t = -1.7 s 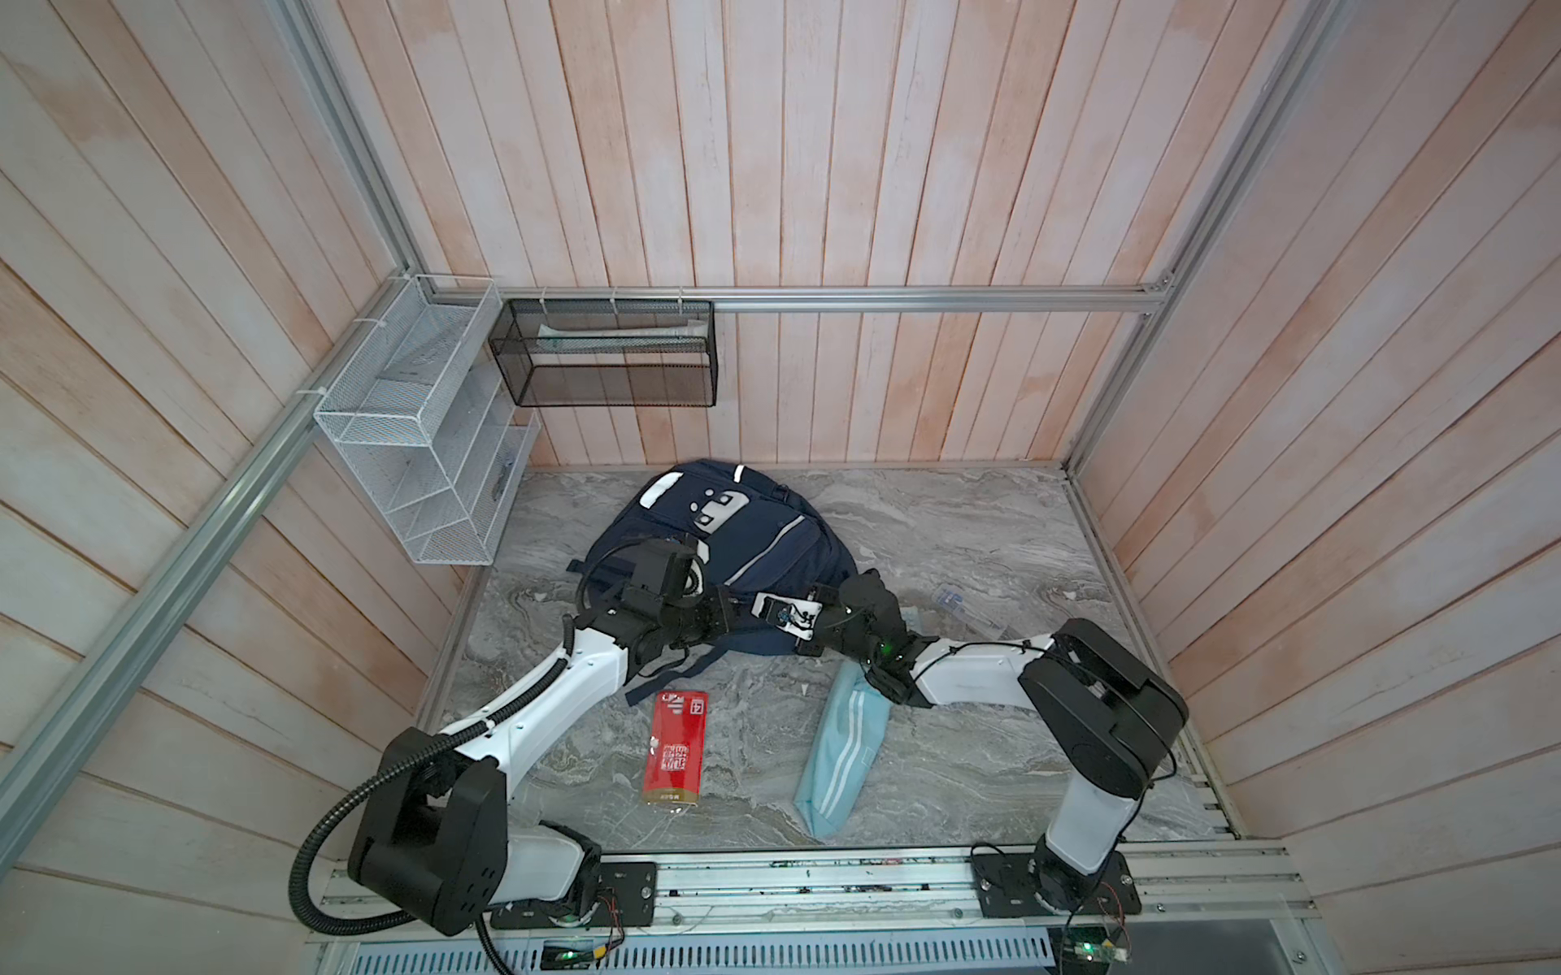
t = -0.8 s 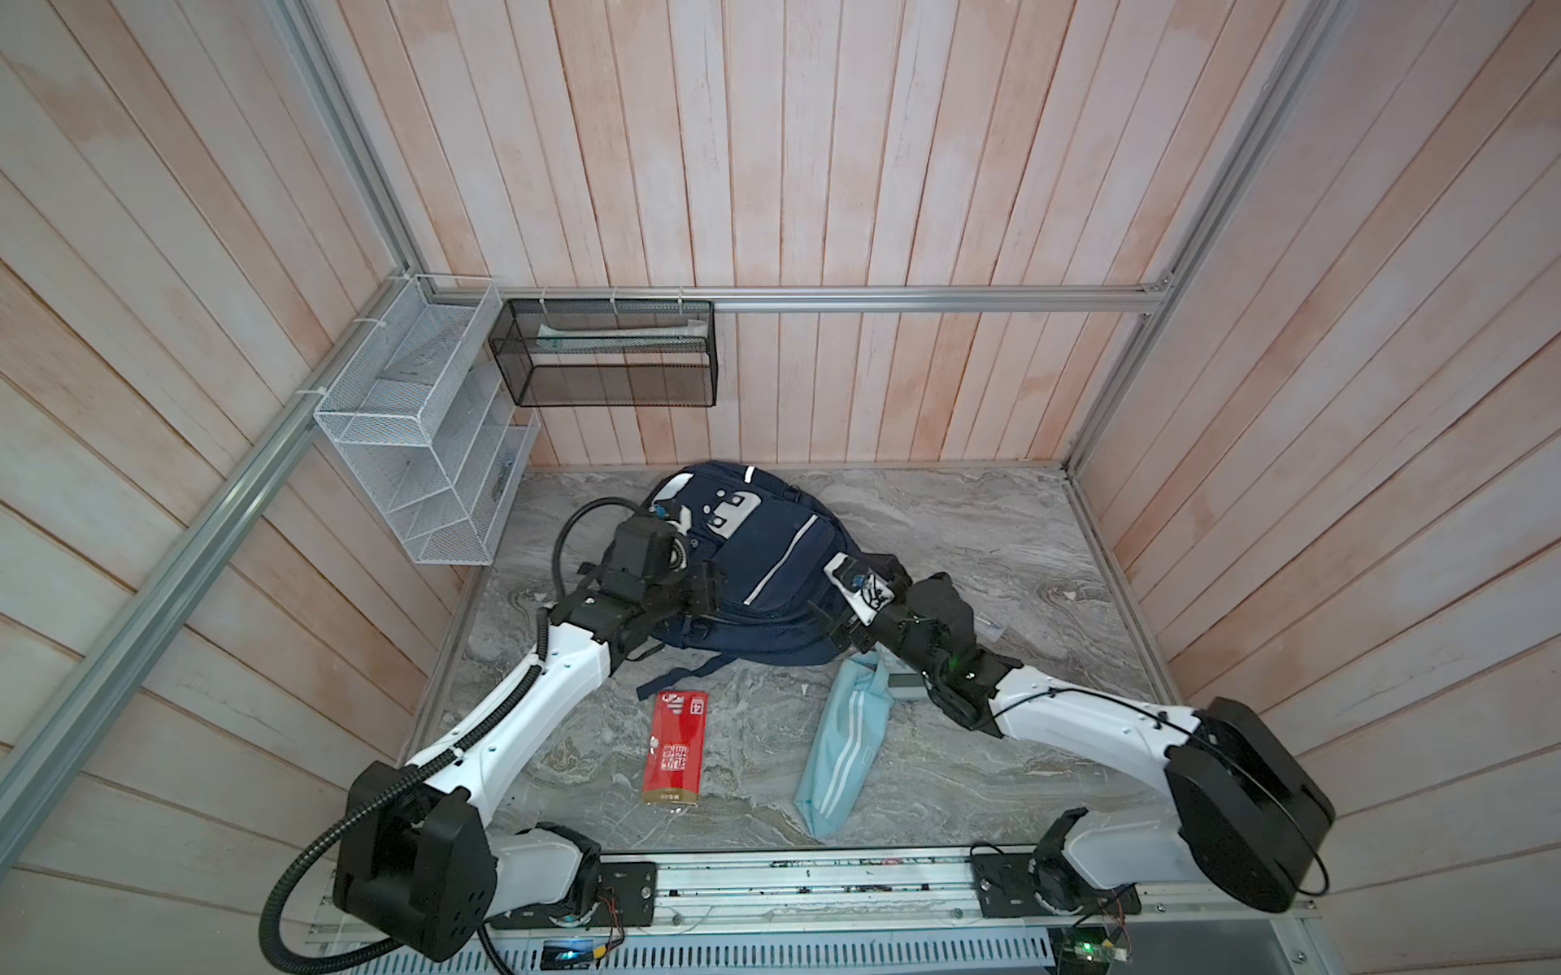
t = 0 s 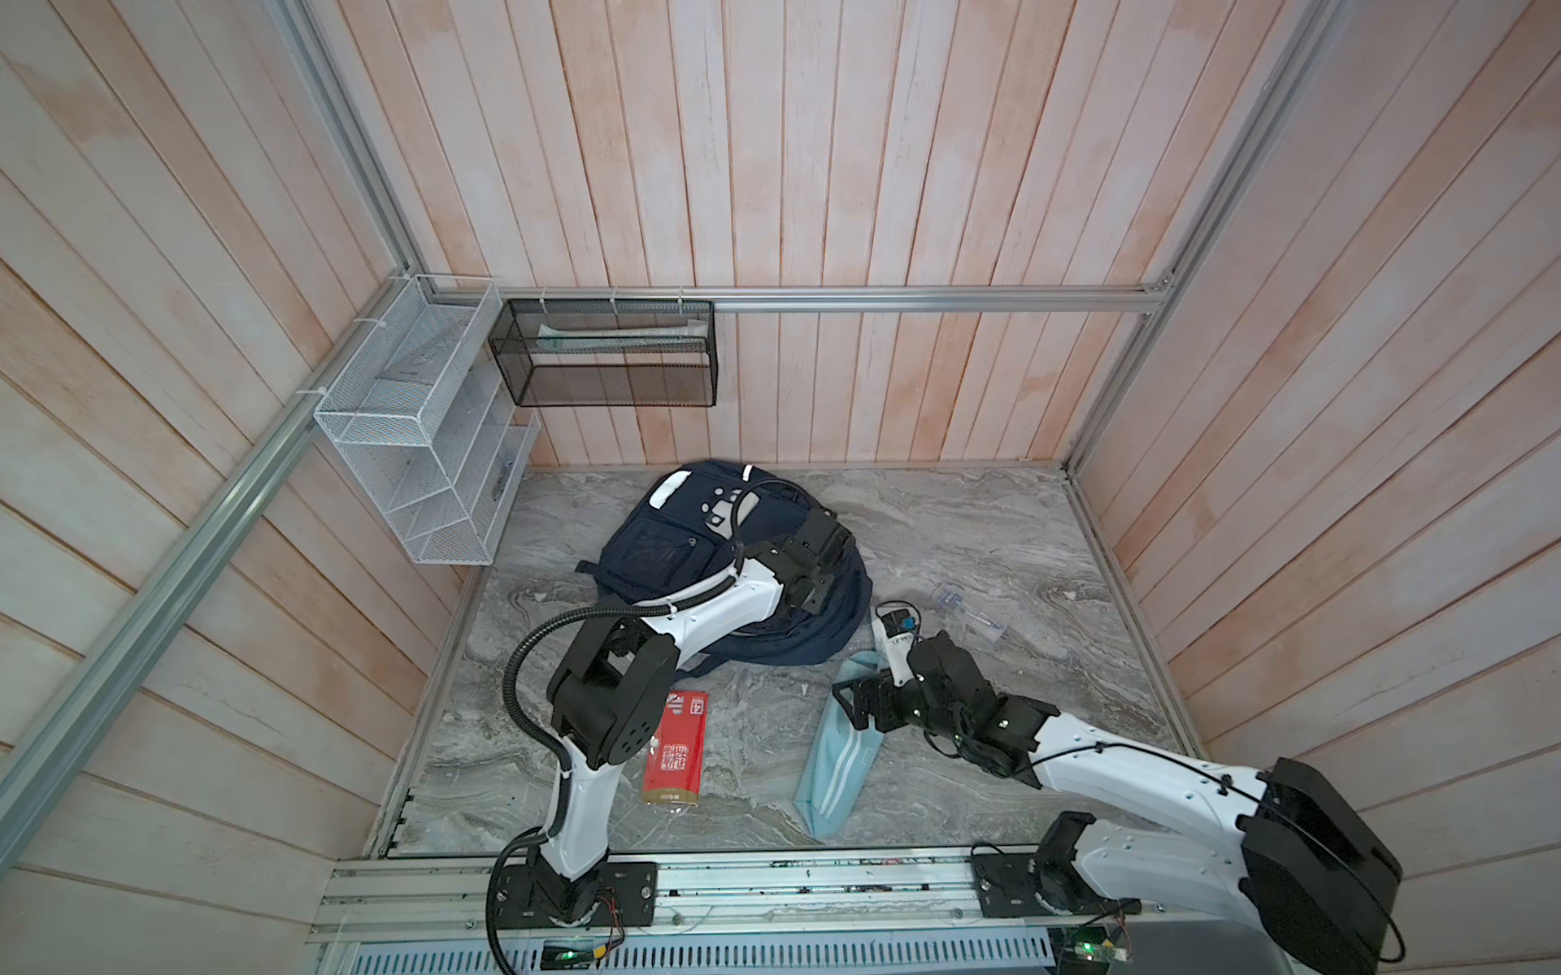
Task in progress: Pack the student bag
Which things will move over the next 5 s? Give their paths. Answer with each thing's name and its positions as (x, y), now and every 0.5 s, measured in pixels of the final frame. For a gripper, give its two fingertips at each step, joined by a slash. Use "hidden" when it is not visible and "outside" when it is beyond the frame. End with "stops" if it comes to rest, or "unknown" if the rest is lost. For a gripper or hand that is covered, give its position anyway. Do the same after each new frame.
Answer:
light blue pencil pouch: (844, 746) (825, 673) (805, 600) hidden hidden hidden hidden hidden hidden hidden hidden
red packet: (676, 746) (676, 746) (676, 746) (676, 746) (676, 746) (676, 746) (676, 746) (677, 747) (684, 751) (699, 754) (709, 754)
robot's left gripper: (796, 577)/(797, 577) (753, 536)/(753, 536) (759, 544)/(760, 544) (759, 524)/(759, 524) (752, 523)/(752, 523) (748, 530)/(760, 529) (674, 595)/(723, 579) (643, 718)/(675, 698) (663, 728)/(675, 719) (679, 734)/(690, 725) (672, 741)/(684, 733)
robot's right gripper: (835, 688)/(880, 675) (825, 713)/(828, 712) (841, 592)/(842, 592) (754, 533)/(755, 533) (716, 542)/(734, 546) (797, 612)/(827, 608) (784, 688)/(830, 662) (744, 704)/(783, 694) (707, 714)/(734, 711) (684, 713)/(710, 711) (736, 728)/(766, 726)

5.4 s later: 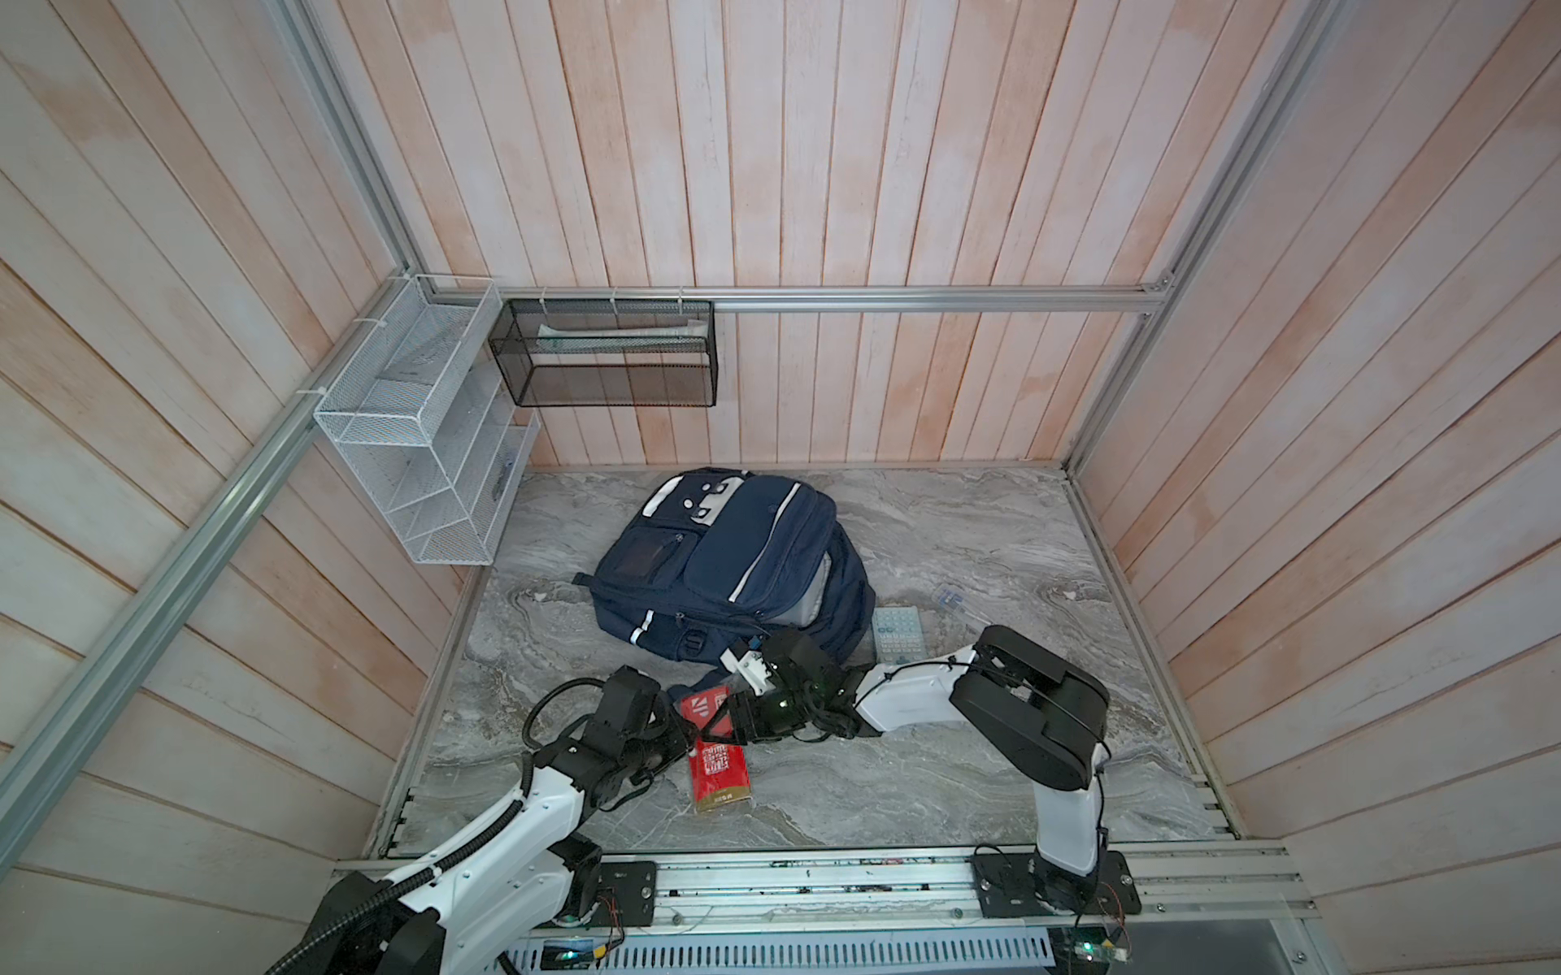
red packet: (715, 748) (745, 724) (836, 659) (882, 606) (807, 544) hidden hidden hidden hidden hidden hidden
robot's left gripper: (685, 740)/(696, 732) (675, 732)/(709, 710) (722, 594)/(783, 591) (777, 547)/(777, 547) (754, 517)/(755, 517) (767, 523)/(767, 523) (773, 533)/(773, 533) (777, 538)/(777, 538) stops
robot's right gripper: (702, 738)/(723, 737) (731, 724)/(733, 723) (853, 636)/(854, 636) (887, 611)/(888, 611) (780, 523)/(782, 524) (719, 538)/(725, 541) (789, 552)/(811, 561) (898, 557)/(948, 541) (941, 605)/(981, 588) (947, 604)/(970, 594) (945, 606)/(965, 600)

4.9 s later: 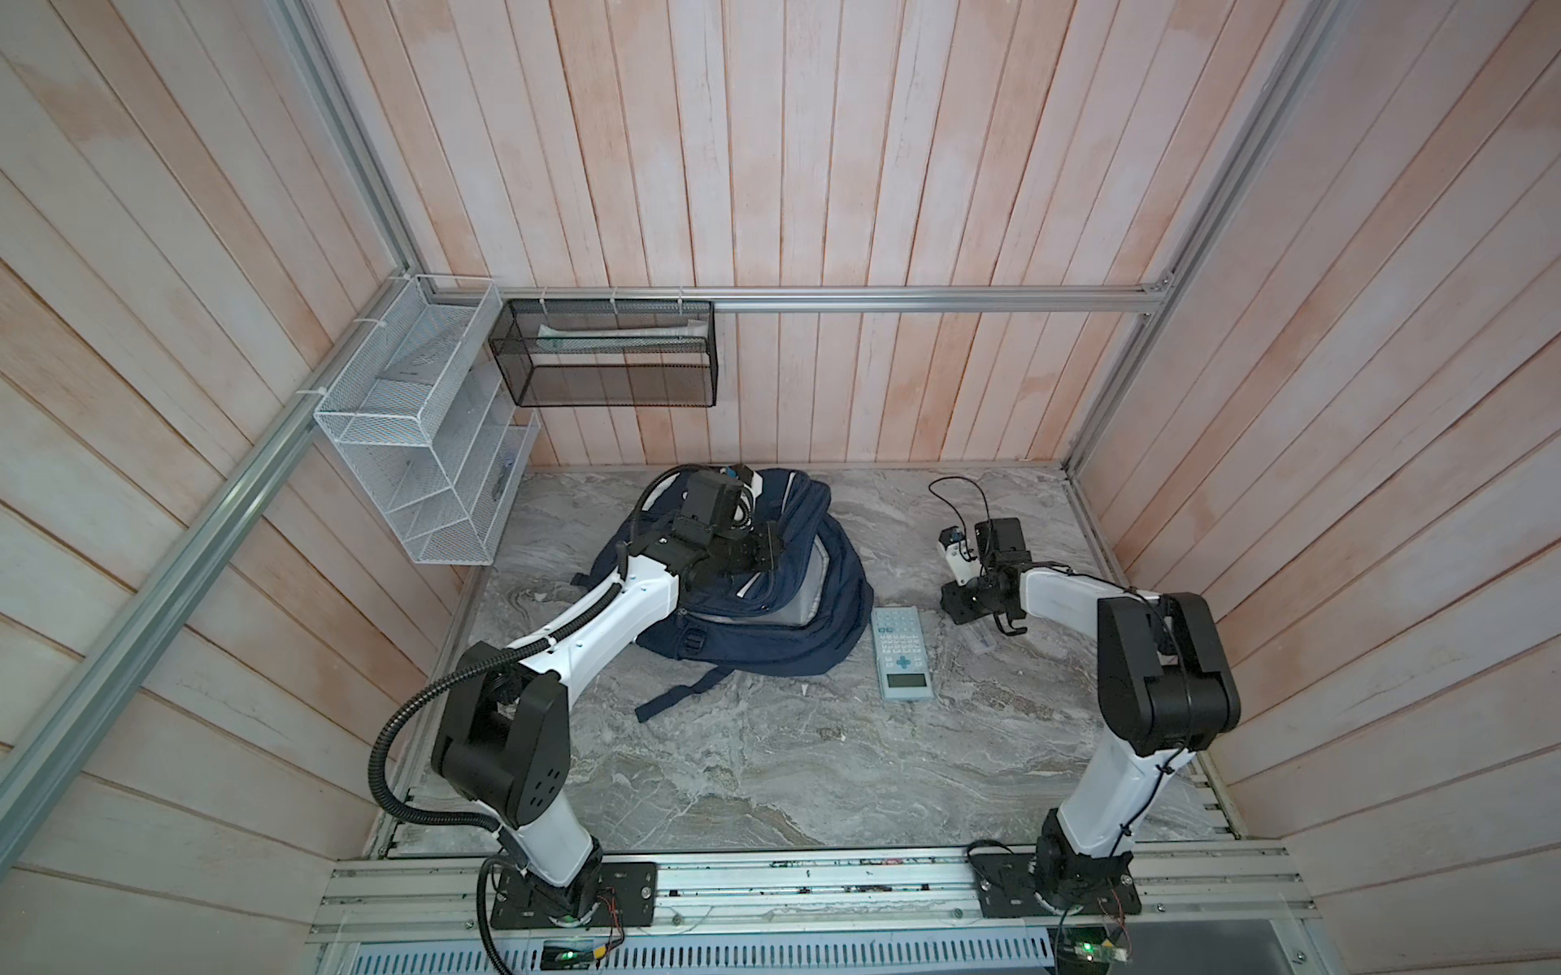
robot's left gripper: (783, 546)/(784, 546) (778, 542)/(779, 542) (769, 536)/(769, 536) (767, 539)/(769, 539) (705, 578)/(744, 562) (647, 610)/(670, 587) (668, 582)/(668, 581) (678, 592)/(679, 591) (683, 604)/(684, 602) (683, 603)/(684, 601) (643, 565)/(655, 552)
robot's right gripper: (943, 605)/(962, 598) (842, 586)/(860, 576) (748, 537)/(769, 539) (795, 557)/(837, 563) (821, 613)/(860, 602) (695, 663)/(725, 645) (666, 639)/(699, 621) (690, 614)/(691, 613) (744, 635)/(746, 634) (817, 633)/(818, 632) (697, 668)/(698, 667)

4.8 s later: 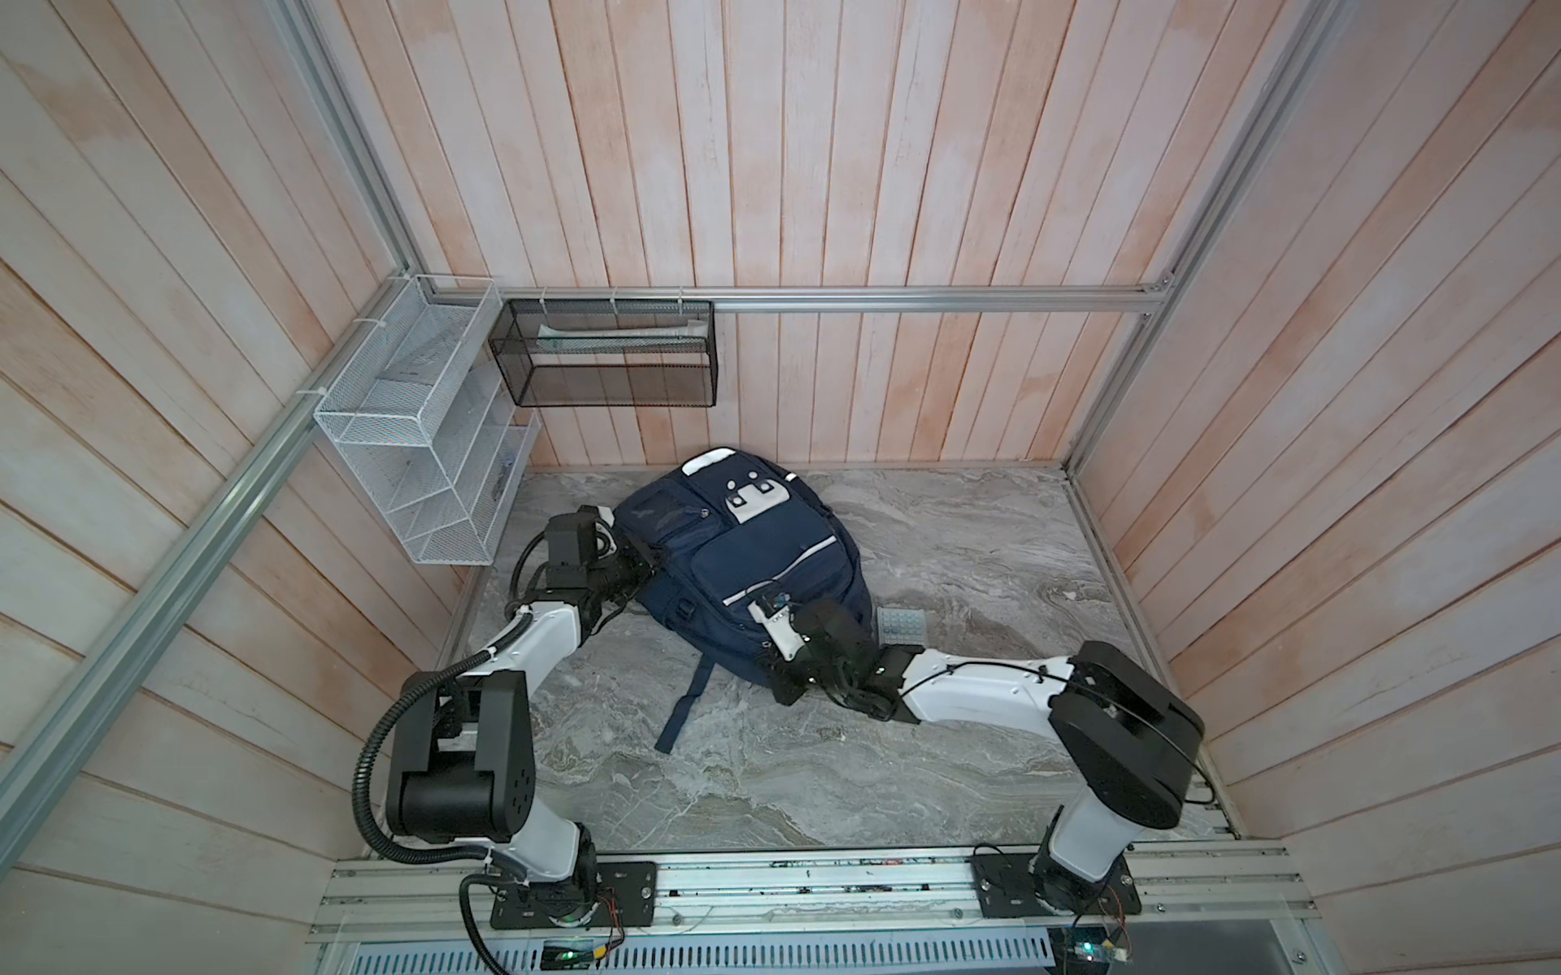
navy blue backpack: (744, 565) (739, 574) (741, 581) (735, 583) (724, 583) stops
robot's left gripper: (665, 554)/(669, 549) (678, 645)/(694, 627) (716, 627)/(718, 626) (701, 628)/(702, 627) (672, 608)/(673, 606) (628, 617)/(644, 600) (691, 634)/(691, 634) (693, 636)/(694, 636) (679, 628)/(680, 627) (635, 607)/(657, 592) (655, 629)/(675, 615)
robot's right gripper: (752, 661)/(754, 660) (692, 666)/(694, 665) (700, 667)/(701, 666) (806, 633)/(808, 633) (796, 636)/(797, 635) (681, 661)/(683, 660) (686, 671)/(688, 669) (779, 615)/(781, 614) (788, 604)/(789, 603) (794, 594)/(816, 562) (752, 590)/(754, 556)

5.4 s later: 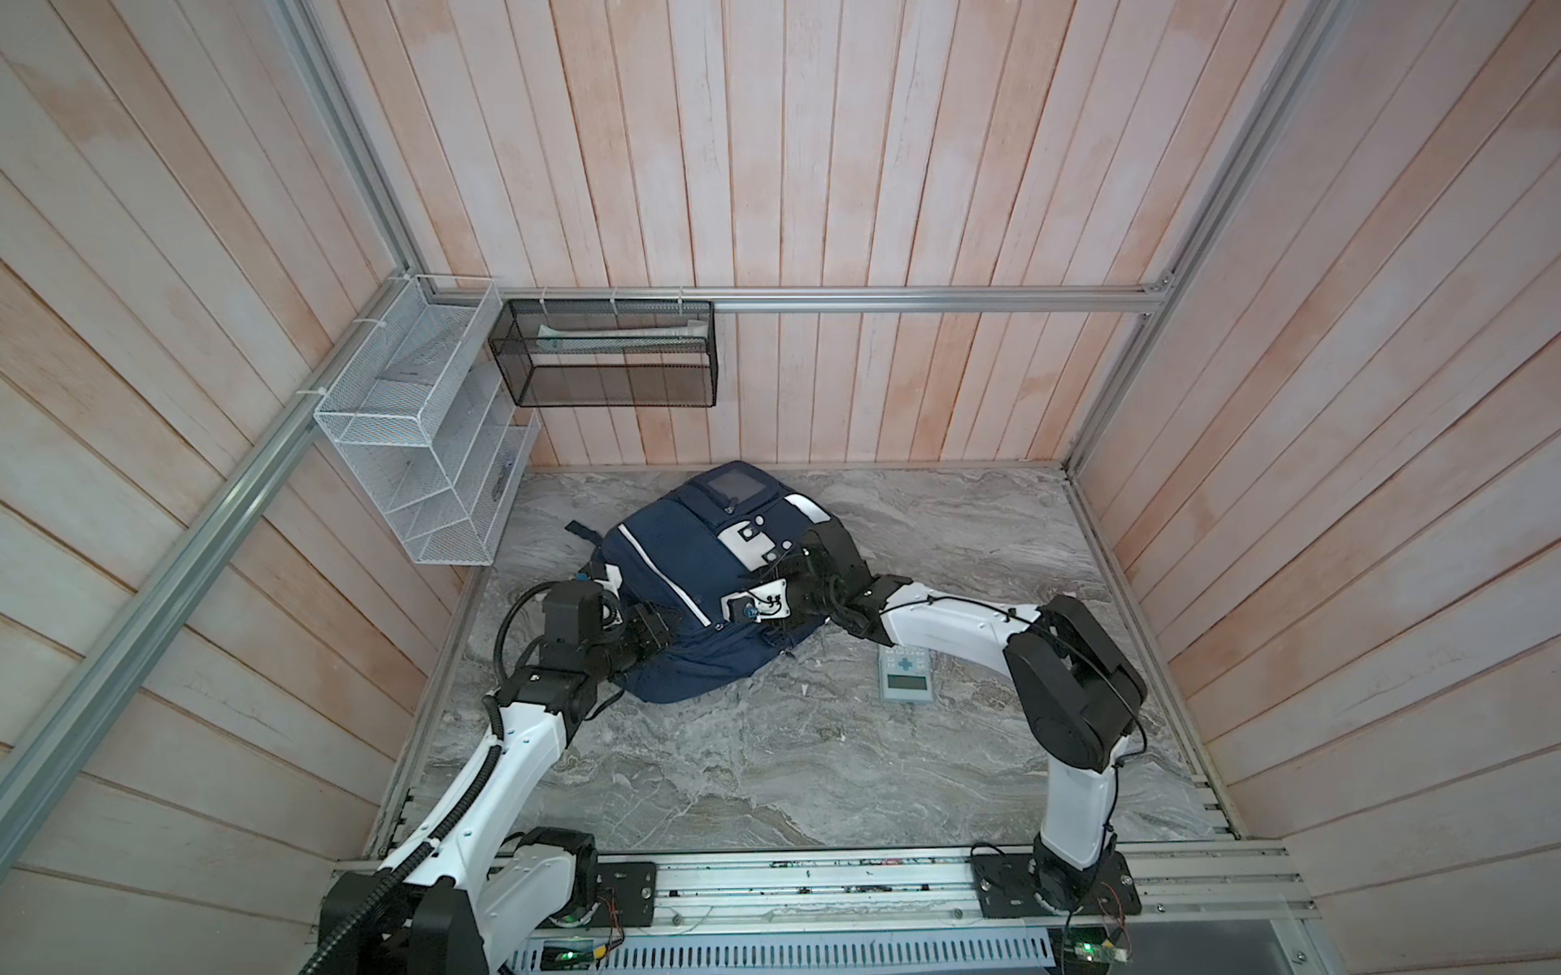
robot's left gripper: (662, 628)/(681, 614) (651, 584)/(667, 574) (663, 593)/(687, 589) (681, 598)/(704, 594) (691, 601)/(692, 600) (657, 589)/(658, 589) (673, 590)/(674, 589) (713, 624)/(714, 624) (706, 629)/(707, 629) (638, 599)/(638, 599) (714, 629)/(714, 629)
robot's right gripper: (742, 604)/(739, 579) (731, 591)/(730, 589) (711, 583)/(711, 581) (712, 589)/(712, 587) (713, 593)/(713, 591) (725, 590)/(725, 588) (741, 576)/(742, 574) (747, 621)/(758, 587) (720, 606)/(720, 605) (755, 608)/(755, 604) (816, 598)/(830, 565)

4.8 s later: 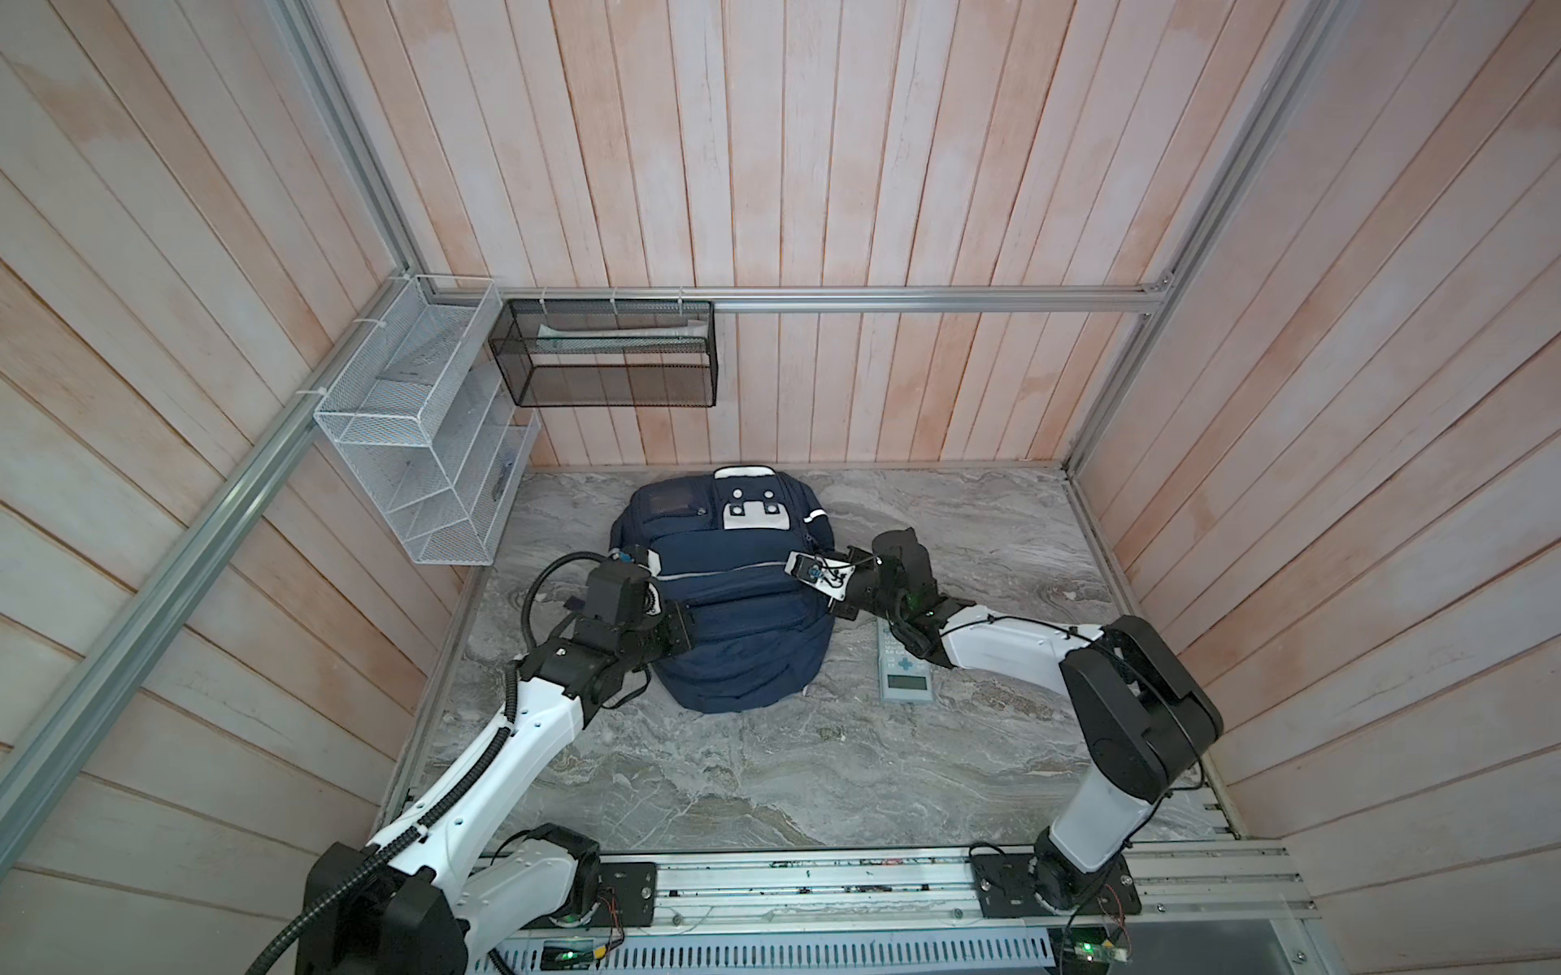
navy blue backpack: (727, 585) (729, 590) (729, 590) (749, 590) (766, 585) (766, 585) (766, 585) (765, 589) (763, 596) stops
robot's left gripper: (691, 620)/(691, 620) (732, 633)/(732, 633) (686, 622)/(686, 622) (693, 611)/(694, 610) (627, 597)/(644, 590) (765, 576)/(803, 592) (776, 585)/(818, 615) (792, 579)/(793, 580) (771, 573)/(772, 573) (771, 581)/(772, 581) (789, 593)/(790, 593)
robot's right gripper: (802, 574)/(808, 558) (753, 619)/(761, 584) (756, 611)/(757, 608) (774, 601)/(774, 598) (811, 583)/(811, 579) (850, 564)/(896, 527) (921, 637)/(972, 654) (896, 630)/(948, 647) (900, 628)/(945, 639) (896, 625)/(942, 631) (919, 630)/(966, 638)

